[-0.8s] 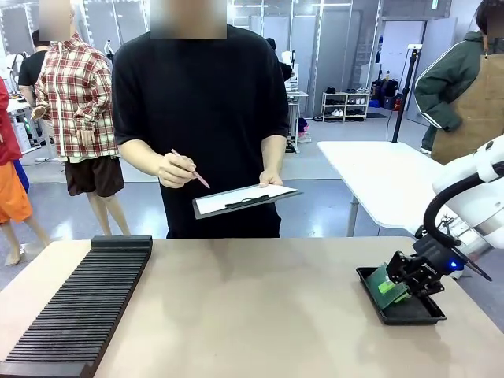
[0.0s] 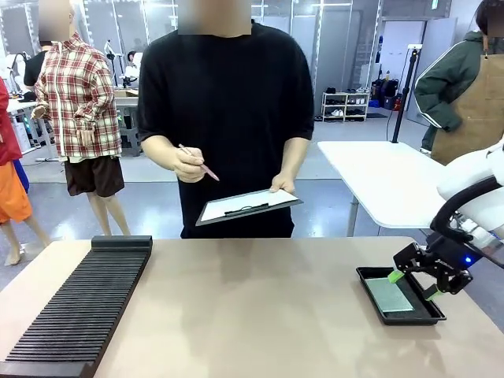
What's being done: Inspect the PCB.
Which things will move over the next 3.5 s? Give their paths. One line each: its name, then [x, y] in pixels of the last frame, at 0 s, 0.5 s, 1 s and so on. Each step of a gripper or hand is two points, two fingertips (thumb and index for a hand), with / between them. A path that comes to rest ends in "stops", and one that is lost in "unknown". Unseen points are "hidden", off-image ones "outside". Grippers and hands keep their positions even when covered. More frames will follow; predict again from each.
clipboard with white paper: [247, 206] [255, 203] [258, 203] [256, 201] [252, 194] [250, 192] [247, 191] [243, 191]
pink pen: [199, 162] [234, 179] [238, 193] [229, 192] [231, 187] [229, 187] [226, 187] [223, 187]
hand on the left: [202, 161]/[202, 170] [247, 182]/[242, 189] [251, 197]/[242, 201] [232, 192]/[227, 201] [221, 184]/[224, 200] [219, 182]/[222, 200] [216, 181]/[220, 199] [214, 181]/[217, 199]
hand on the right: [272, 191]/[276, 202] [282, 191]/[283, 205] [287, 192]/[287, 207] [285, 193]/[283, 208] [281, 190]/[277, 204] [279, 187]/[275, 202] [276, 186]/[272, 201] [273, 186]/[269, 200]
robot's right gripper: [423, 297]/[391, 280] [427, 298]/[394, 281] [426, 298]/[394, 281] [426, 298]/[394, 281] [457, 273]/[429, 246] outside outside outside

